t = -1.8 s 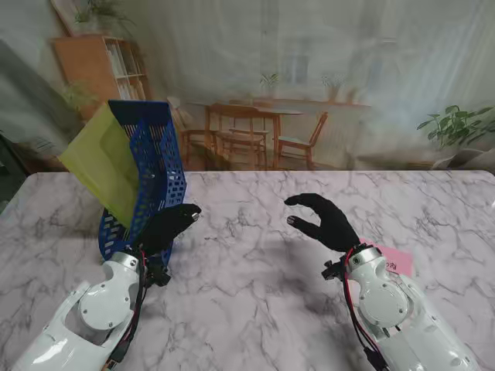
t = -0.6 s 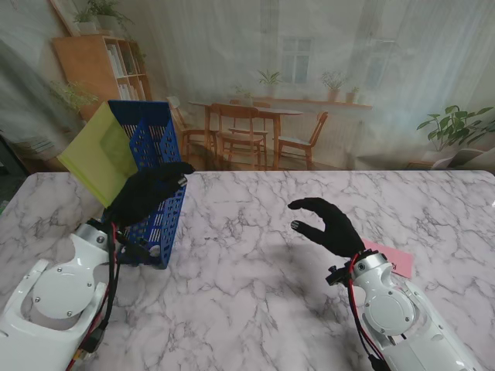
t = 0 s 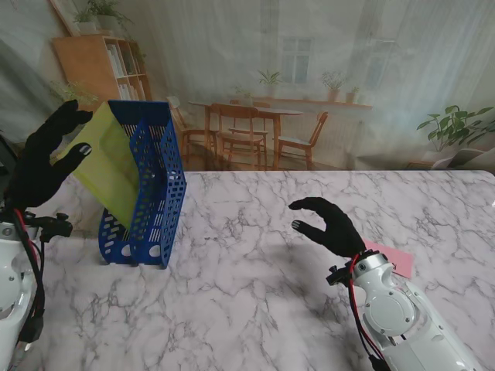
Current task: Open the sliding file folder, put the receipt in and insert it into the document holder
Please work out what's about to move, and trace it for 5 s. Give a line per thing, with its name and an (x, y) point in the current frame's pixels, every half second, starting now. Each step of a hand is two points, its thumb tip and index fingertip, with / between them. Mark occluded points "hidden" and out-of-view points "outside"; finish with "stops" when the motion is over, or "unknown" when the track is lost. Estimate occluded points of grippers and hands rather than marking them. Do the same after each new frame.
yellow sliding file folder: (111, 167) (111, 167) (111, 167) (111, 167) (111, 167) (112, 166) (113, 165) (111, 169) (105, 151) (107, 124) (162, 118)
left hand: (87, 148)/(91, 115) (62, 156)/(48, 127) (68, 165)/(49, 144) (92, 176)/(71, 166) (101, 178)/(81, 171) (106, 178)/(87, 172) (111, 178)/(93, 174) (106, 170)/(91, 165) (94, 149)/(79, 144) (87, 120)/(76, 115) (130, 105)/(132, 95)

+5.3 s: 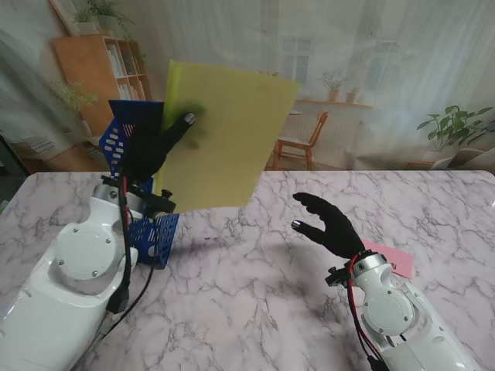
yellow sliding file folder: (222, 137) (254, 174) (271, 189) (275, 193) (279, 203) (284, 216) (290, 211) (291, 208) (291, 205) stops
left hand: (192, 117)/(197, 109) (231, 147)/(237, 140) (247, 159)/(253, 156) (249, 161)/(255, 159) (254, 169)/(260, 167) (261, 178)/(267, 176) (262, 186)/(260, 183) (253, 188)/(252, 183) (241, 189)/(244, 182) (235, 189)/(240, 181) (235, 187)/(239, 179)
right hand: (293, 224)/(293, 196) (300, 221)/(310, 185) (297, 225)/(309, 198) (298, 224)/(311, 202) (299, 224)/(307, 208) (299, 224)/(302, 214) (305, 217)/(308, 208) (308, 213)/(311, 204) (310, 209)/(313, 201) stops

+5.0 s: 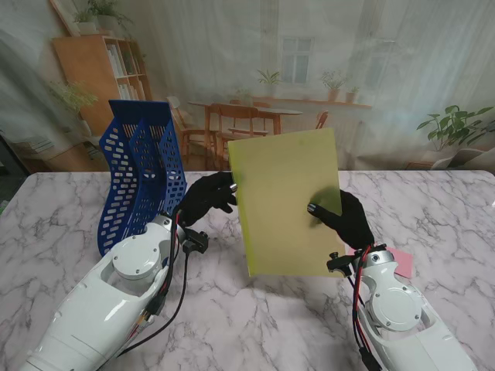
yellow sliding file folder: (288, 204) (289, 202) (294, 202) (294, 199) (296, 191) (301, 180) (307, 179) (308, 179) (306, 178) (304, 175) (300, 190)
left hand: (235, 187)/(239, 179) (237, 189)/(240, 183) (243, 194)/(246, 188) (247, 199)/(250, 194) (255, 209)/(258, 204) (267, 222)/(269, 216) (277, 232)/(278, 228) (279, 240)/(279, 234) (275, 239)/(274, 231) (263, 221)/(261, 210) (261, 221)/(257, 214)
right hand: (309, 207)/(312, 199) (310, 202)/(313, 194) (312, 195)/(315, 188) (312, 189)/(316, 182) (315, 178)/(319, 171) (317, 168)/(321, 160) (319, 166)/(323, 159) (322, 167)/(327, 160) (324, 169)/(329, 161) (327, 171)/(332, 163) (324, 182)/(327, 175)

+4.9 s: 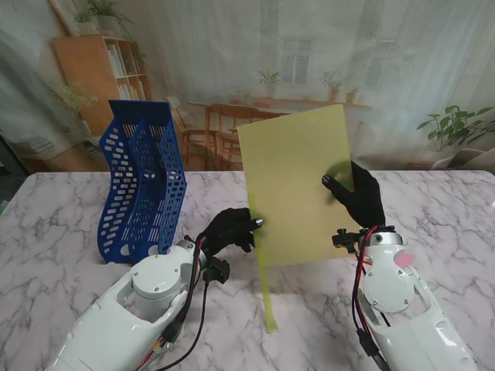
yellow sliding file folder: (299, 189) (299, 195) (295, 198) (294, 199) (296, 203) (296, 205) (297, 205) (298, 207) (302, 212) (303, 218) (300, 221)
left hand: (261, 222)/(258, 214) (262, 218)/(257, 213) (267, 215)/(259, 211) (263, 212)/(259, 207) (261, 209)/(257, 204) (258, 204)/(257, 200) (260, 202)/(258, 199) (261, 203)/(260, 199) (265, 207)/(262, 203) (267, 215)/(264, 210) (258, 223)/(256, 218)
right hand: (323, 179)/(327, 172) (322, 189)/(326, 182) (317, 192)/(321, 184) (315, 200)/(318, 191) (320, 219)/(314, 203) (326, 240)/(314, 209) (336, 250)/(318, 206) (326, 258)/(318, 206) (319, 251)/(314, 212) (319, 229)/(314, 214) (319, 224)/(316, 215)

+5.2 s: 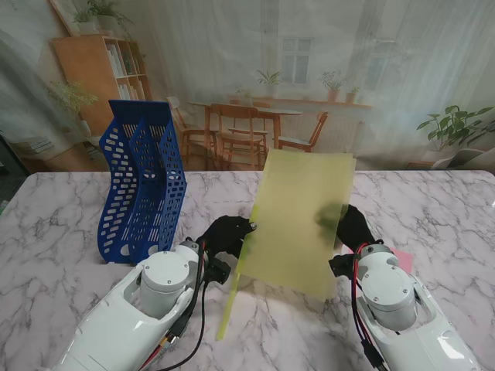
yellow sliding file folder: (299, 223) (293, 233) (287, 243) (285, 249) (281, 253) (280, 255) (280, 256) stops
left hand: (254, 226)/(253, 221) (238, 223)/(238, 217) (245, 211)/(248, 202) (271, 208)/(289, 196) (290, 221)/(318, 209) (299, 230)/(314, 222) (295, 242)/(301, 235) (284, 237)/(300, 233) (282, 240)/(303, 237) (286, 242)/(296, 240) (271, 238)/(278, 237)
right hand: (319, 222)/(316, 215) (315, 227)/(313, 222) (312, 234)/(310, 228) (310, 236)/(309, 229) (308, 226)/(307, 230) (306, 223)/(305, 234) (301, 242)/(304, 236) (301, 242)/(304, 236) stops

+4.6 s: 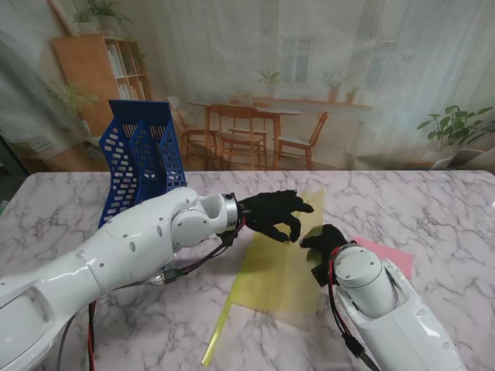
yellow sliding file folder: (279, 258) (279, 260) (263, 264) (256, 264) (261, 261) (266, 258) stops
left hand: (287, 241)/(294, 240) (265, 237)/(272, 235) (260, 238)/(266, 236) (265, 238)/(271, 236) (270, 234)/(275, 231) (273, 229)/(279, 226) stops
right hand: (300, 243)/(304, 237) (304, 245)/(307, 240) (306, 241)/(310, 238) (313, 231)/(318, 227) (335, 233)/(348, 218) (362, 242)/(383, 218) (380, 255)/(403, 233) (386, 260)/(408, 240) (389, 263)/(411, 243) (388, 265)/(410, 247) (388, 265)/(407, 248)

